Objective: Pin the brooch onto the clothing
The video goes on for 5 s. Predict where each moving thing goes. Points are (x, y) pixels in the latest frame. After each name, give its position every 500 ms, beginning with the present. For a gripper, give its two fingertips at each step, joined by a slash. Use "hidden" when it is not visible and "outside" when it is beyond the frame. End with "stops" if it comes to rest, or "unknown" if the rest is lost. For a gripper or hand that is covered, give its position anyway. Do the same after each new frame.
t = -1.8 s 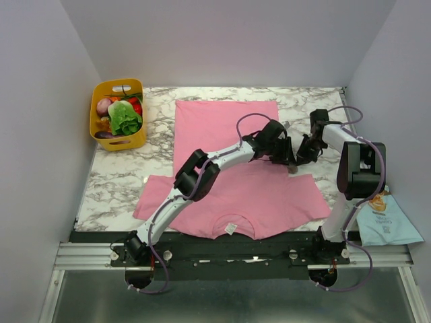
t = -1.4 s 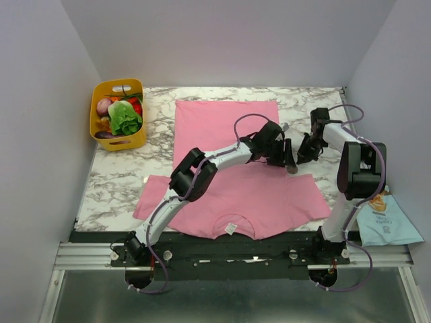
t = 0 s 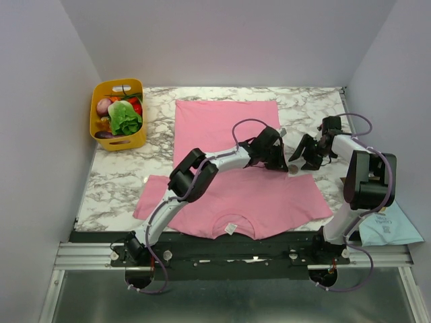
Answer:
round silver brooch: (293, 169) (294, 168) (294, 168) hidden hidden (245, 180) stops
robot's left gripper: (287, 170)/(287, 170) (289, 169)/(289, 169) (289, 168)/(289, 168) (267, 146)/(276, 146) (196, 145)/(214, 143) (168, 154)/(186, 149) (166, 156)/(185, 151) (181, 155)/(198, 152) (214, 169)/(228, 168) (220, 170)/(233, 169) (219, 171)/(232, 170)
robot's right gripper: (290, 160)/(301, 168) (290, 163)/(296, 168) (296, 166)/(296, 166) (296, 148)/(296, 148) (252, 159)/(252, 159) (244, 176)/(249, 174) (232, 178)/(248, 171) (246, 171)/(263, 171) (245, 177)/(256, 179) (241, 177)/(251, 179) (245, 180)/(249, 181)

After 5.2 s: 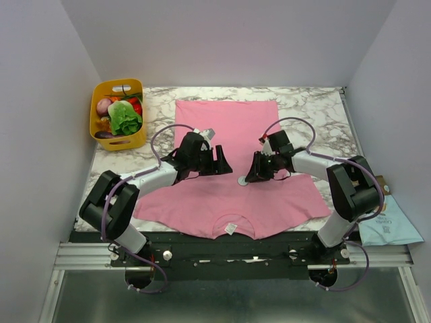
round silver brooch: (242, 181) (242, 181) (244, 180) (245, 179) (248, 177) (255, 173) hidden (253, 184) stops
robot's left gripper: (219, 171)/(232, 170) (219, 178)/(232, 177) (221, 181)/(233, 180) (220, 181)/(232, 180) (220, 177)/(232, 176) (220, 174)/(232, 173) (221, 173)/(232, 172) (228, 172)/(240, 172) (247, 180)/(256, 178) (247, 184)/(254, 183) (250, 184)/(254, 183)
robot's right gripper: (246, 180)/(249, 181) (245, 176)/(249, 176) (243, 179)/(247, 179) (245, 179)/(245, 179) (252, 181)/(252, 181) (258, 174)/(258, 174) (240, 182)/(246, 188) (254, 164)/(263, 169) (259, 177)/(264, 180) (256, 182)/(259, 184) (256, 182)/(258, 183)

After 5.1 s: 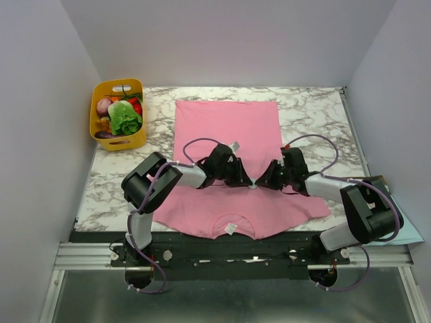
round silver brooch: (253, 184) (254, 180) (250, 162) (223, 145) (213, 150) (218, 154) stops
robot's left gripper: (250, 184)/(253, 183) (253, 181)/(253, 181) (248, 162)/(248, 162) (217, 145)/(217, 145) (210, 153)/(210, 153) (215, 156)/(215, 156) stops
robot's right gripper: (256, 182)/(258, 183) (256, 180)/(258, 182) (255, 157)/(268, 160) (251, 153)/(259, 147) (231, 159)/(234, 149) (223, 154)/(223, 148) (220, 152)/(220, 150) (219, 153)/(219, 152) (221, 158)/(223, 151) (231, 157)/(235, 142) (230, 158)/(235, 144)

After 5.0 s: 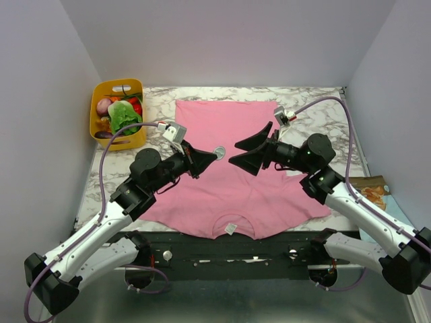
round silver brooch: (220, 153) (213, 152) (199, 152) hidden hidden hidden hidden hidden hidden hidden hidden
robot's left gripper: (217, 155)/(217, 155) (213, 155)/(213, 155) (197, 154)/(197, 154) (188, 161)/(188, 161) (191, 164)/(191, 164) (191, 170)/(191, 170) (189, 176)/(189, 176) (189, 180)/(189, 180) (191, 184)/(191, 184) stops
robot's right gripper: (230, 158)/(235, 144) (229, 161)/(235, 149) (228, 164)/(236, 153) (230, 167)/(239, 157) (231, 167)/(244, 160) (234, 172)/(250, 171) (240, 177)/(257, 178) (251, 175)/(268, 178) (264, 172)/(282, 177) (274, 173)/(290, 180) (274, 173)/(290, 181)

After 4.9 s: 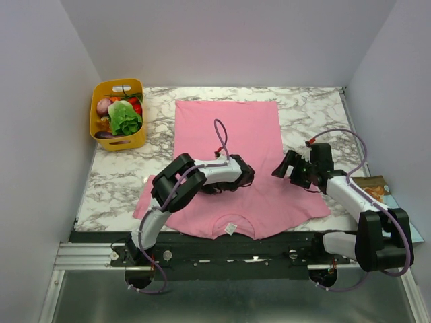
robot's left gripper: (191, 187)/(191, 187) (196, 185)/(196, 185) (202, 184)/(202, 184) (205, 181)/(205, 181) (207, 184)/(207, 184) (209, 183)/(209, 183) (208, 180)/(208, 180) (194, 180)/(194, 180) (192, 180)/(192, 180) (196, 182)/(196, 182) (201, 181)/(201, 181)
robot's right gripper: (274, 173)/(290, 181) (274, 173)/(290, 181) (274, 174)/(290, 181) (272, 175)/(288, 183) (272, 175)/(287, 183) (270, 177)/(286, 184) (265, 178)/(280, 183) stops

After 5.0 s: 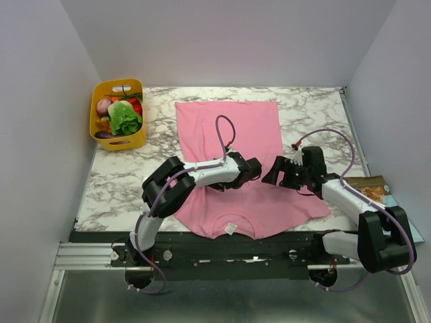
robot's left gripper: (201, 181)/(201, 181) (208, 179)/(208, 179) (212, 178)/(212, 178) (210, 179)/(210, 179) (210, 175)/(210, 175) (212, 174)/(212, 174) (215, 173)/(215, 173) (213, 173)/(213, 173) stops
robot's right gripper: (263, 179)/(279, 183) (263, 180)/(279, 183) (262, 180)/(278, 184) (252, 179)/(267, 180) (228, 180)/(239, 178) (216, 177)/(223, 175) (217, 179)/(218, 179) (215, 179)/(215, 179) (215, 181)/(215, 181) (214, 180)/(218, 178) (221, 181)/(234, 171)

